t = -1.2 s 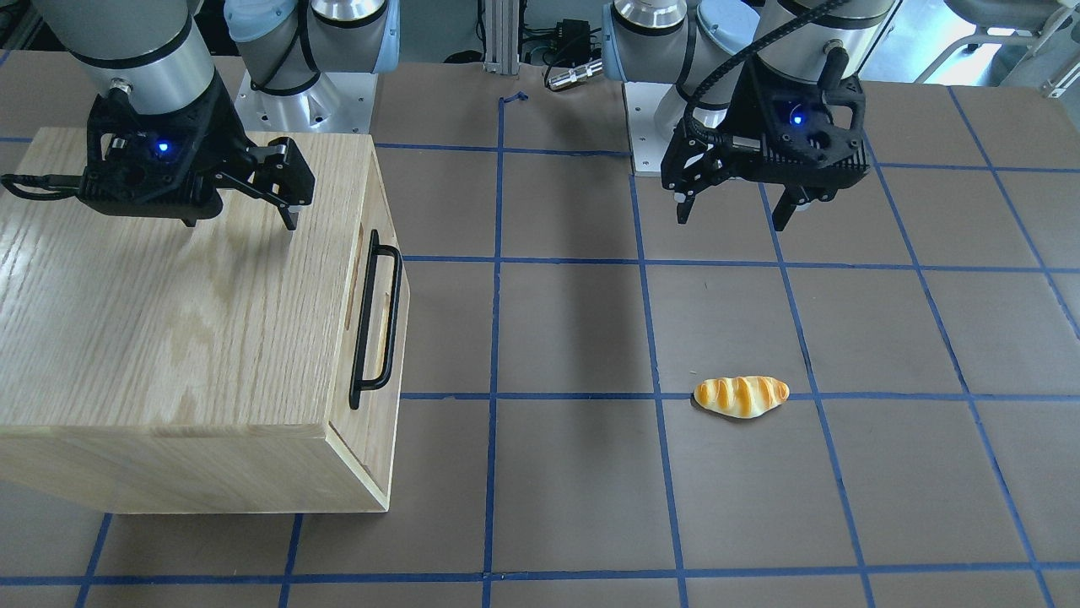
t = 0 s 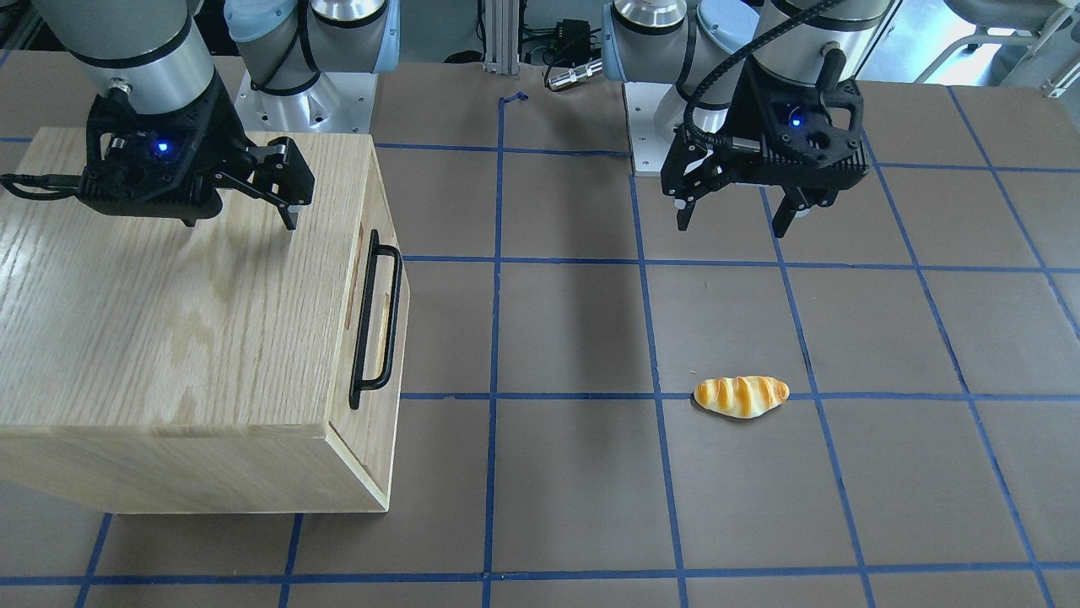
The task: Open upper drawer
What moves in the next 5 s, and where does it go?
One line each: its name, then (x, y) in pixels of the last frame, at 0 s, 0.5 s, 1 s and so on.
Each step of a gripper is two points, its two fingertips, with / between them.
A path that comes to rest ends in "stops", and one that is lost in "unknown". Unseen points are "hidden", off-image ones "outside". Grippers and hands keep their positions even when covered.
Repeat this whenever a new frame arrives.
upper wooden drawer with black handle: (209, 311) (209, 311) (209, 311) (209, 311) (209, 311) (209, 311) (209, 311) (210, 311) (213, 311) (244, 311) (276, 311)
robot's left gripper: (771, 232)/(684, 226) (778, 228)/(692, 224) (727, 276)/(649, 275) (604, 336)/(527, 335) (504, 341)/(427, 339) (462, 329)/(385, 326) (454, 323)/(379, 319) (457, 323)/(383, 319) (467, 325)/(392, 318) (492, 323)/(418, 312) (526, 320)/(452, 309)

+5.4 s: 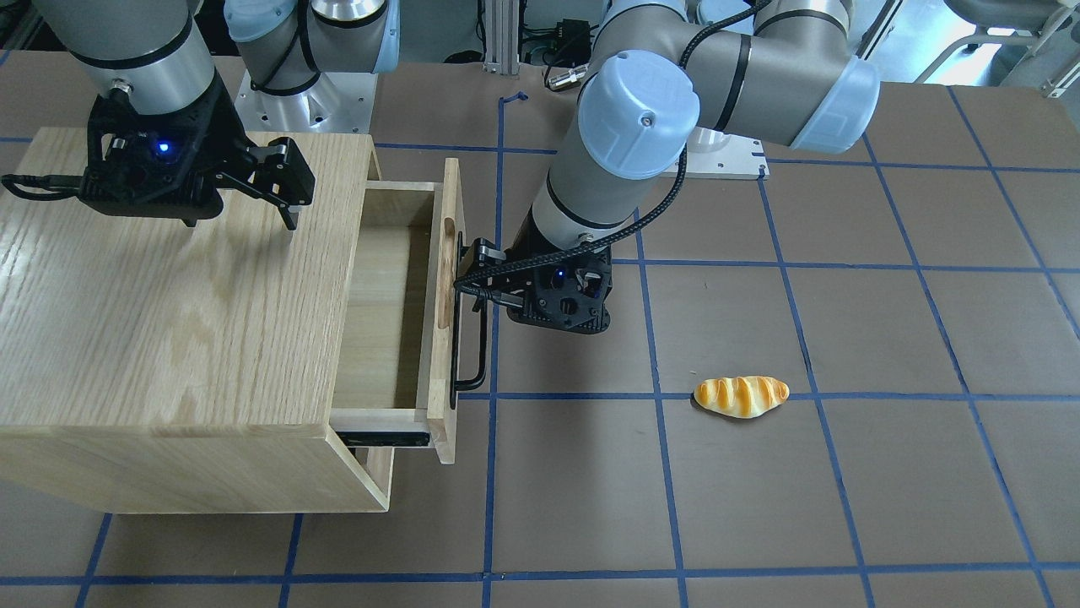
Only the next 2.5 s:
upper wooden drawer with black handle: (300, 311) (339, 311) (365, 311) stops
robot's left gripper: (553, 318)/(480, 307) (590, 316)/(519, 303) (632, 307)/(562, 294) (655, 300)/(585, 288) (713, 277)/(638, 267) (776, 239)/(693, 234)

